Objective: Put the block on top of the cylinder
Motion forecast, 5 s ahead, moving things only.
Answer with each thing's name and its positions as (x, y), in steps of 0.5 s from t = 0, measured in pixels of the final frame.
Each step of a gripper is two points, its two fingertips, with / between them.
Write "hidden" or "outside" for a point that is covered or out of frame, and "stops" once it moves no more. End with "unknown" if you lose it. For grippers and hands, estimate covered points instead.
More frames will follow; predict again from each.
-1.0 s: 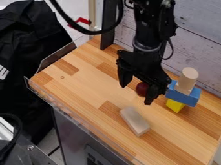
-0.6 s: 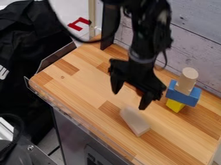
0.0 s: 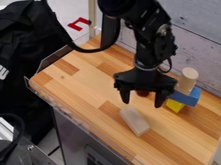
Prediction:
flat wooden block: (135, 121) (135, 121) (135, 121) (135, 121) (136, 121) (134, 106) (157, 68) (185, 55) (203, 52) (208, 53) (197, 61)
black robot gripper: (126, 103)/(157, 107) (121, 109)/(149, 104) (125, 118)/(152, 111) (126, 125)/(150, 118) (128, 131)/(148, 123) (127, 115)/(145, 108) (148, 78)/(170, 70) (174, 64)/(200, 59) (192, 61)/(217, 57) (198, 61)/(219, 56) (187, 69)/(211, 64)

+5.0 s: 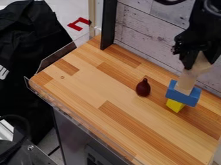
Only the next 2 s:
flat wooden block: (197, 61) (193, 63) (193, 64) (194, 67) (194, 72)
black robot gripper: (187, 69)/(211, 64) (184, 72)/(207, 67) (184, 73)/(207, 68) (183, 74)/(207, 71) (183, 77)/(208, 74)

